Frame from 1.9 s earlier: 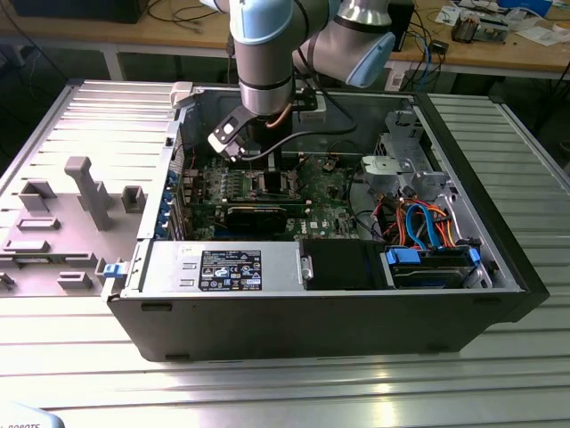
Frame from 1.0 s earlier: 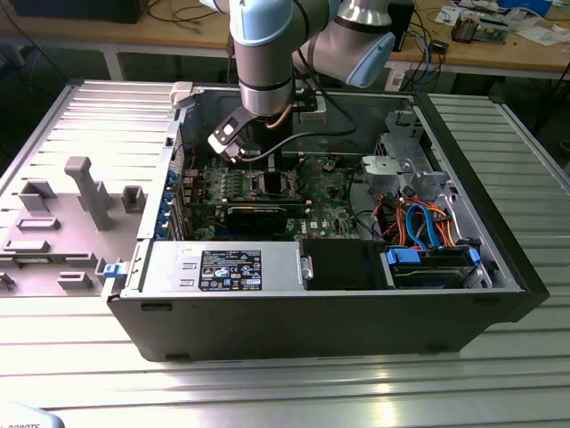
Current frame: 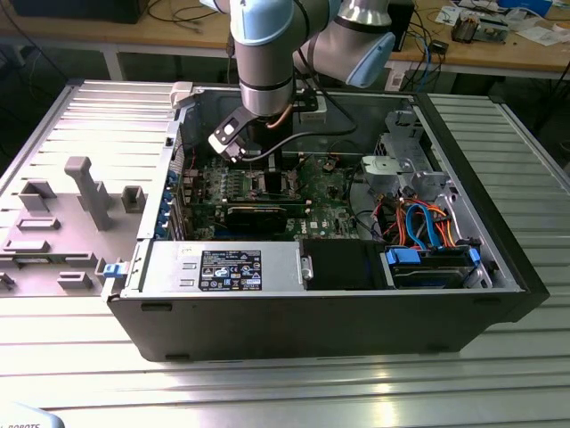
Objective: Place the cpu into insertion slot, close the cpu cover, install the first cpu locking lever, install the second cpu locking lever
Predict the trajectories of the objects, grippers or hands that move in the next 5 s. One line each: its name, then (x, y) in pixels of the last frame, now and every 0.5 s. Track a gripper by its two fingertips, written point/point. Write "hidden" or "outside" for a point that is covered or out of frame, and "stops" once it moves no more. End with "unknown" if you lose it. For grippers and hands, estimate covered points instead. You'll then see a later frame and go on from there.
gripper: (275, 196)/(274, 176) (275, 196)/(274, 176) (275, 195)/(274, 176) (275, 193)/(274, 174) (274, 191)/(273, 172) (274, 190)/(273, 170) (273, 187)/(273, 167) (273, 187)/(273, 168) (273, 184)/(273, 172) (273, 178)/(273, 178) (273, 178)/(273, 178)

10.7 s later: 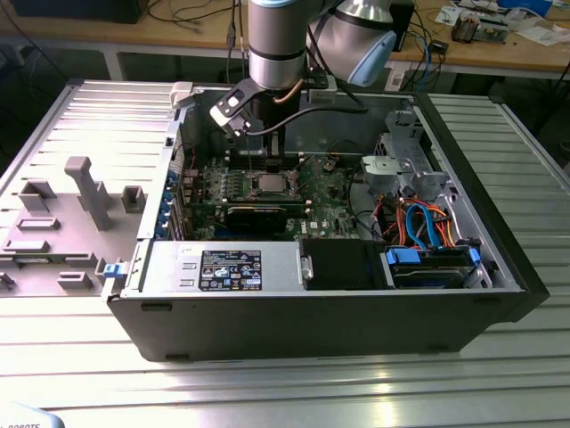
gripper: (272, 171)/(272, 171) (273, 170)/(273, 170) (273, 166)/(273, 166) (273, 163)/(273, 163) (273, 163)/(273, 162) (273, 163)/(273, 162) (274, 163)/(274, 162) (276, 163)/(276, 162) stops

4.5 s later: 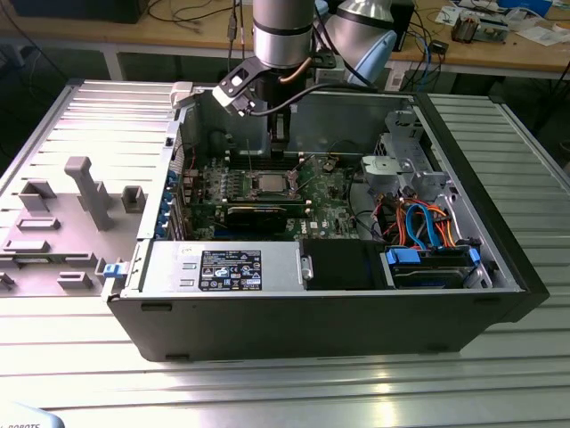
gripper: (277, 158)/(277, 158) (277, 158)/(277, 158) (277, 158)/(277, 158) (279, 158)/(279, 158) (279, 156)/(279, 155) (285, 155)/(285, 155) (290, 155)/(290, 155) (291, 155)/(291, 155) stops

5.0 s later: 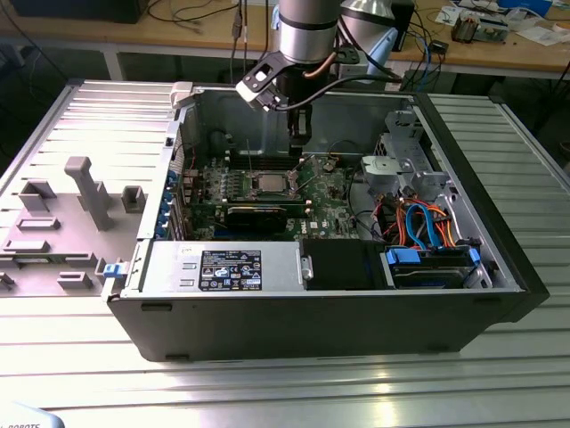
gripper: (295, 155)/(295, 155) (297, 155)/(297, 154) (299, 155)/(299, 154) (302, 155)/(302, 154) (307, 155)/(307, 154) (312, 155)/(312, 154) (315, 155)/(315, 154) (318, 155)/(318, 154) (321, 155)/(321, 154) (325, 155)/(325, 154) (327, 155)/(327, 155)

